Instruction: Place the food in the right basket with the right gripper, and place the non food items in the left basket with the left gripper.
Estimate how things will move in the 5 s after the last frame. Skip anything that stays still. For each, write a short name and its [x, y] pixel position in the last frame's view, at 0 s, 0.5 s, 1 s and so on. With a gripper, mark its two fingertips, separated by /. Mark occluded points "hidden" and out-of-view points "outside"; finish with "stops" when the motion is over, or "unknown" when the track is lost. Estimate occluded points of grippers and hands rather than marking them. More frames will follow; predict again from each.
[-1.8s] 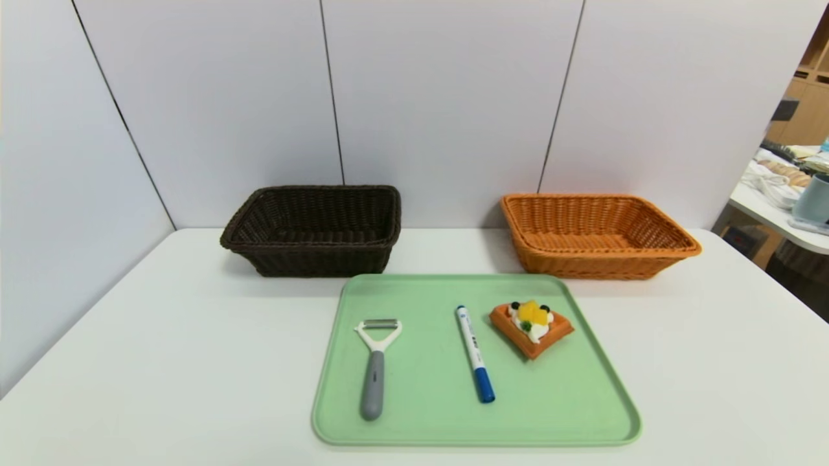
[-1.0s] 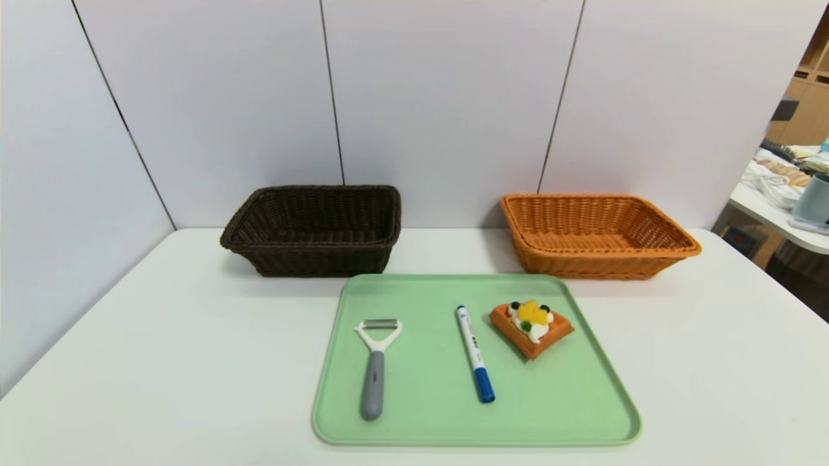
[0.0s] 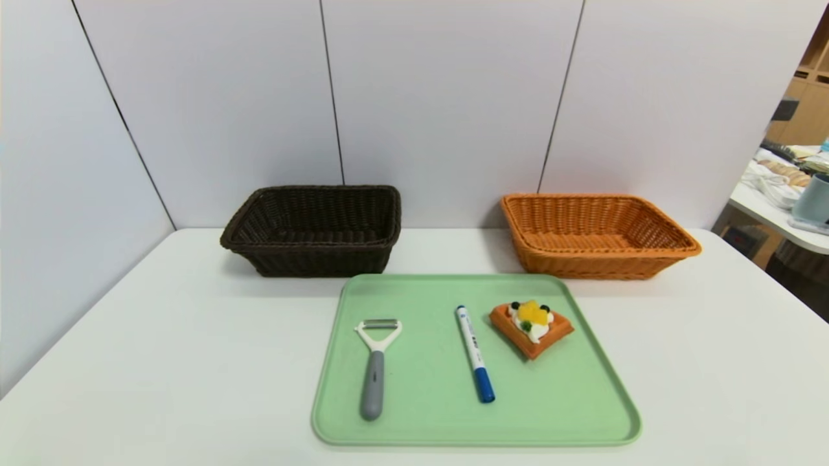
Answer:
robot's left gripper: outside outside/[71, 429] [54, 363]/[137, 376] [199, 321]/[252, 363] [298, 316]/[356, 356] [319, 329]/[385, 358] [322, 337]/[390, 360] [323, 350]/[395, 362] [340, 362]/[413, 370] [341, 368]/[412, 375] [358, 379]/[386, 382]
robot's right gripper: outside [806, 370]/outside [739, 336]/[806, 315] [675, 313]/[723, 291] [627, 305]/[670, 283] [610, 318]/[655, 293] [602, 317]/[649, 295] stops

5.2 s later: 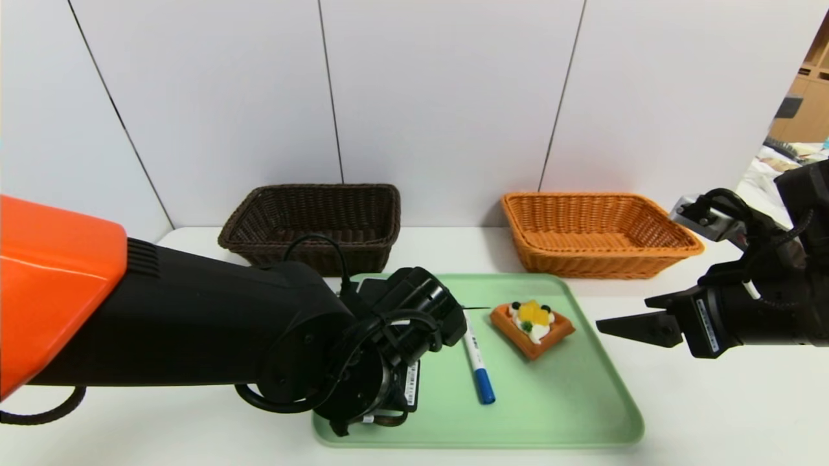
grey-handled white peeler: hidden hidden [303, 224] [291, 185] [298, 205] [310, 203] [321, 207] [322, 205] [324, 203] [326, 216] [328, 230]
robot's left gripper: [364, 381]/[376, 383] [347, 340]/[360, 341] [281, 232]/[294, 235] [269, 193]/[277, 200] [279, 209]/[283, 217] [298, 205]/[300, 213] [308, 211]/[310, 219] [308, 207]/[310, 215] [308, 199]/[313, 212] [304, 184]/[317, 216] [347, 187]/[381, 219]
robot's right gripper: [604, 318]/[650, 295] [609, 314]/[657, 293] [608, 314]/[655, 293] [607, 315]/[654, 294] [614, 325]/[661, 303] [634, 334]/[683, 309] [642, 340]/[690, 314] [645, 340]/[693, 313] [645, 339]/[693, 313] [646, 339]/[694, 312] [652, 332]/[702, 308]

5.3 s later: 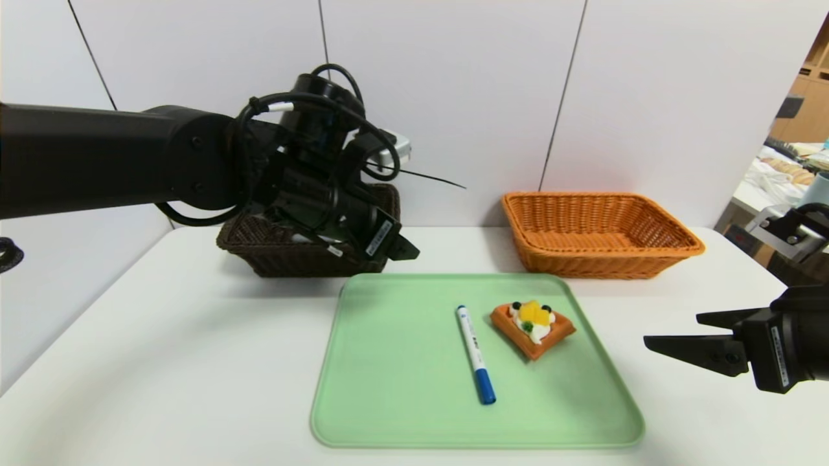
robot's left gripper: [372, 219]/[418, 251] [378, 255]/[442, 282] [405, 302]/[448, 314] [445, 317]/[446, 318] [438, 314]/[464, 324] [435, 315]/[487, 332] [438, 324]/[499, 343] [435, 327]/[498, 347] [433, 330]/[497, 349] [432, 334]/[497, 350] [432, 337]/[498, 350]
robot's right gripper: [655, 334]/[707, 311] [658, 336]/[710, 314] [661, 340]/[712, 318] [662, 341]/[713, 319] [664, 341]/[716, 319] [665, 342]/[717, 319] [669, 341]/[721, 319] stops

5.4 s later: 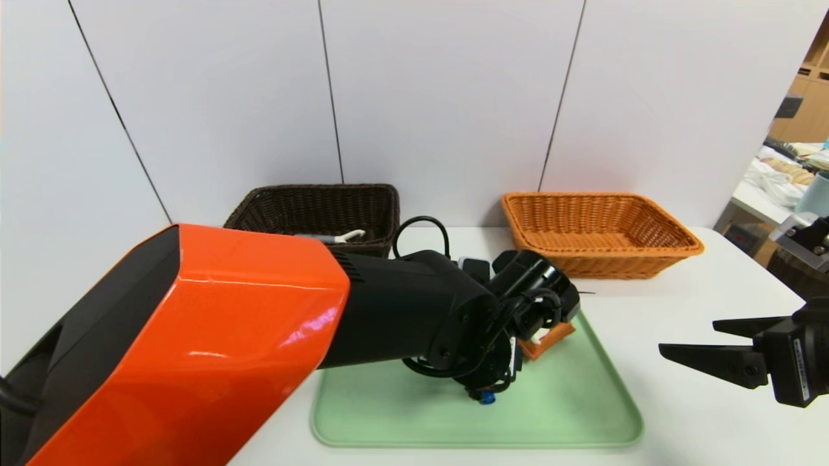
white marker with blue cap: [475, 355] [474, 355] [465, 348] [422, 296] [369, 229] [337, 197] [319, 194] [319, 200] [319, 205] [320, 211] [323, 220]
robot's left gripper: [431, 338]/[497, 351] [444, 341]/[480, 349] [458, 343]/[464, 344] [426, 285]/[432, 286] [364, 221]/[369, 223] [336, 187]/[341, 190] [322, 194]/[325, 198] [305, 203]/[306, 207] [314, 205]/[315, 209] [322, 212]/[323, 216] [322, 213]/[324, 220]

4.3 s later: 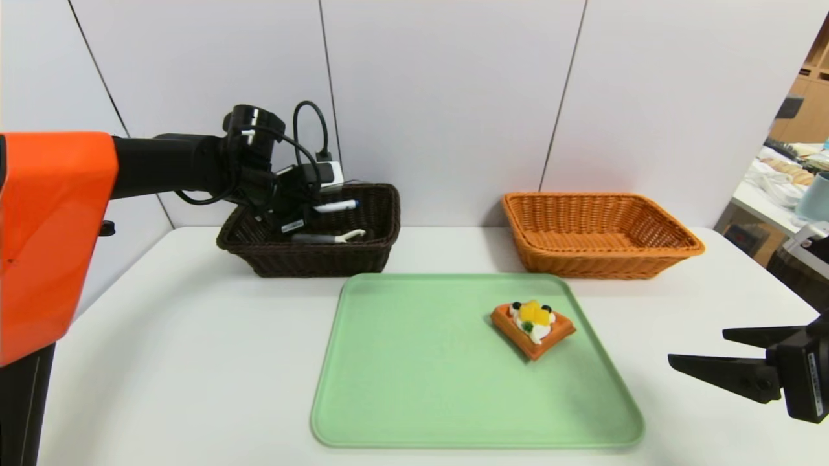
white marker with blue cap: [319, 208] [322, 214] [324, 229] stops
robot's left gripper: [319, 209]/[320, 213] [323, 215]/[324, 218] [320, 204]/[327, 225] [312, 167]/[331, 200] [321, 156]/[356, 187] [321, 211]/[368, 241] [294, 294]/[344, 346] [293, 312]/[338, 381] stops
robot's right gripper: [681, 353]/[734, 328] [680, 354]/[734, 329] [681, 356]/[734, 330] [684, 353]/[737, 327] [688, 348]/[742, 323] [679, 334]/[732, 309] [624, 321]/[669, 292] [559, 327]/[598, 291] [533, 329]/[574, 297] [521, 336]/[560, 300] [517, 339]/[556, 303]

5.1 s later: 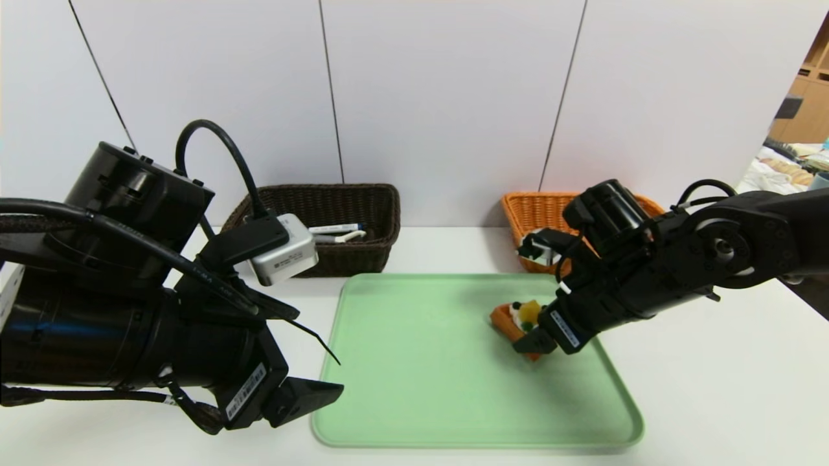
toy waffle with fruit and cream: [532, 328] [532, 328] [532, 328] [532, 328] [532, 328] [531, 320] [534, 295] [542, 244] [557, 218] [580, 213] [602, 209]
robot's left gripper: [292, 316]/[337, 385] [295, 310]/[341, 377] [295, 312]/[341, 379] [295, 311]/[341, 379] [295, 310]/[341, 378] [295, 309]/[341, 377] [295, 309]/[341, 377] [295, 307]/[341, 375] [295, 305]/[342, 372] [297, 299]/[345, 364] [296, 299]/[344, 363]
robot's right gripper: [516, 340]/[555, 304] [515, 342]/[554, 306] [517, 344]/[556, 308] [516, 343]/[555, 308] [522, 338]/[551, 311] [526, 333]/[547, 314] [528, 320]/[548, 302] [533, 276]/[555, 258] [559, 199]/[585, 187] [601, 183]/[628, 176] [598, 207]/[621, 202]

